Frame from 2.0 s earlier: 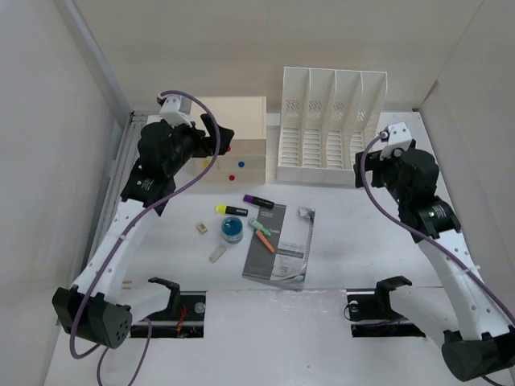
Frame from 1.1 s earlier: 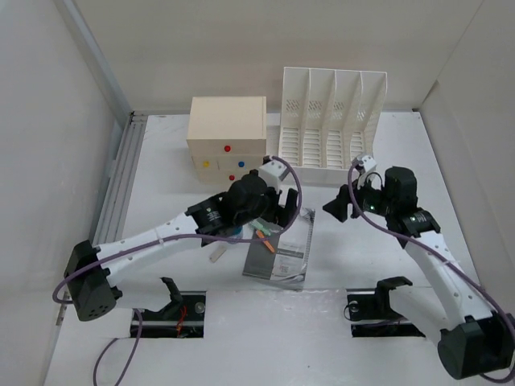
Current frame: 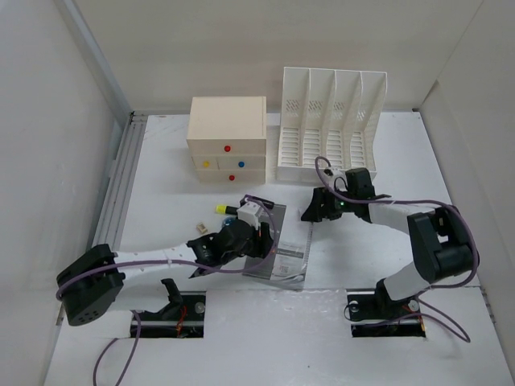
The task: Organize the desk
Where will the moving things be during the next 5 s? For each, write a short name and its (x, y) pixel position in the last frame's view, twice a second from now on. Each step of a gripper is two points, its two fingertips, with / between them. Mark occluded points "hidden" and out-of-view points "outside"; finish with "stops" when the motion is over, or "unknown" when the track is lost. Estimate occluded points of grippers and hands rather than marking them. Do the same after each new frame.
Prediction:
grey booklet in plastic sleeve: (279, 245) (279, 245) (283, 247) (301, 227) (315, 170) (329, 144) (335, 121) (330, 116) (324, 122) (321, 127) (323, 128)
translucent green cutter: hidden hidden (260, 228) hidden (275, 225) stops
translucent orange cutter: (266, 241) hidden hidden (280, 240) stops
robot's left gripper: (262, 238)/(274, 242) (273, 246)/(281, 249) (287, 245)/(296, 248) (291, 240)/(307, 246) (285, 247)/(301, 253) (284, 247)/(300, 254) (283, 247)/(299, 254) (282, 248)/(298, 255) (279, 248)/(296, 256) (275, 250)/(292, 258) (275, 222)/(293, 230)
robot's right gripper: (301, 218)/(313, 215) (293, 220)/(303, 216) (296, 218)/(297, 218) (310, 200)/(312, 198) (321, 154)/(324, 151) (341, 125)/(345, 124) (351, 104)/(355, 103) (326, 97)/(330, 96) (310, 105)/(314, 105) (299, 118)/(319, 118) (322, 113)/(343, 102)

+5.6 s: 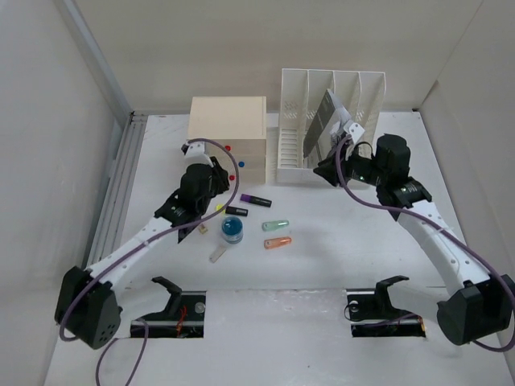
wide cream drawer with red knob: (227, 138) (227, 138) (227, 138) (227, 141) (228, 153) (226, 157) stops
robot's left gripper: (220, 172)/(225, 171) (223, 158)/(235, 156) (223, 150)/(232, 148) (226, 148)/(230, 147) (228, 168)/(233, 167) (224, 187)/(244, 182) (201, 187)/(226, 182) (163, 189)/(191, 181) (158, 194)/(186, 186) stops
robot's right gripper: (312, 169)/(316, 165) (308, 174)/(311, 170) (308, 175)/(311, 170) (308, 175)/(311, 171) (307, 176)/(310, 171) (306, 178)/(311, 169) (279, 206)/(279, 186) (256, 244)/(248, 220) (236, 235)/(231, 211) (232, 242)/(227, 219) (230, 241)/(226, 223)

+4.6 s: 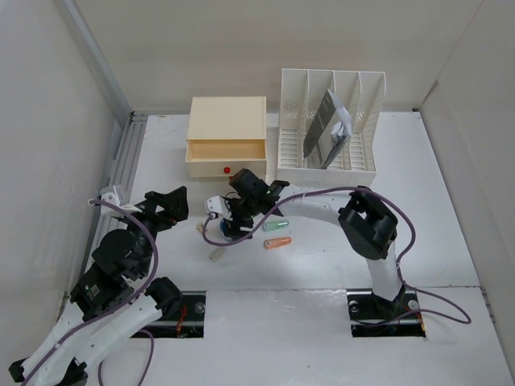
round blue jar: (230, 229) (228, 223) (221, 196) hidden hidden hidden (237, 128) (237, 126) (236, 133) (234, 145) (236, 147)
robot's right gripper: (231, 240)/(227, 221) (231, 242)/(227, 224) (214, 201)/(210, 177) (220, 157)/(227, 134) (227, 140)/(234, 118) (228, 139)/(235, 118) (220, 149)/(230, 128) (243, 118)/(255, 108) (230, 143)/(240, 130) (230, 148)/(239, 135) (233, 152)/(243, 138)

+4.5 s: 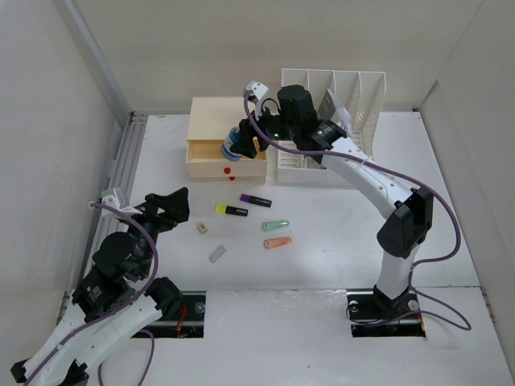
wide cream drawer with red knob: (226, 158) (226, 158) (226, 158) (226, 158) (226, 158) (226, 155) (226, 146) (227, 139) stops
robot's left gripper: (158, 196)/(184, 188) (159, 196)/(185, 188) (159, 196)/(185, 188) (159, 196)/(185, 188) (159, 196)/(185, 188) (159, 196)/(185, 188) (160, 196)/(185, 188) (163, 197)/(188, 188) (176, 201)/(196, 192) (203, 191)/(210, 186) (194, 173)/(200, 167)
robot's right gripper: (230, 148)/(239, 135) (233, 152)/(243, 138) (231, 157)/(242, 141) (233, 146)/(233, 146) (233, 172)/(233, 172) (231, 171)/(231, 171) (234, 158)/(234, 158) (235, 151)/(235, 151) (235, 154)/(237, 150) (287, 123)/(287, 123) (298, 145)/(298, 144)

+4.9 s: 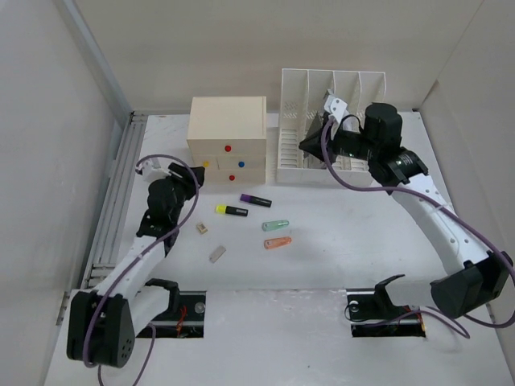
purple-capped black highlighter: (256, 200) (256, 200) (256, 200) (256, 200) (256, 200) hidden hidden hidden (257, 209) stops
small cream drawer with yellow knob: (206, 158) (206, 158) (206, 158) (206, 160) (204, 173) stops
robot's left gripper: (194, 174)/(201, 168) (202, 173)/(206, 168) (200, 169)/(205, 163) (205, 164)/(207, 162) (202, 188)/(203, 186) (195, 200)/(208, 186) (180, 180)/(189, 175) (155, 176)/(180, 171) stops
robot's right gripper: (298, 145)/(298, 145) (297, 148)/(298, 147) (297, 151)/(297, 150) (298, 151)/(298, 150) (295, 154)/(296, 152) (263, 190)/(264, 182) (255, 214)/(256, 203) (249, 207)/(252, 194) (249, 214)/(251, 202) (254, 219)/(255, 207) (259, 218)/(260, 212)

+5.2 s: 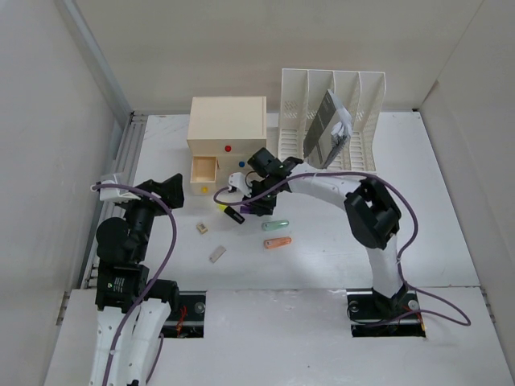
purple-capped black highlighter: (257, 210) (232, 189) (207, 168) (193, 164) (198, 169) stops
robot's left gripper: (152, 179)/(179, 174) (151, 180)/(177, 174) (149, 180)/(176, 174) (146, 181)/(173, 174) stops
robot's right gripper: (258, 215)/(258, 209) (228, 161)/(229, 153) (206, 163)/(207, 156) (193, 169)/(193, 163) (194, 175)/(194, 167) (199, 179)/(198, 166) (212, 160)/(212, 160) (237, 216)/(238, 209) (223, 213)/(227, 205) (219, 209)/(225, 200) (225, 216)/(231, 207)

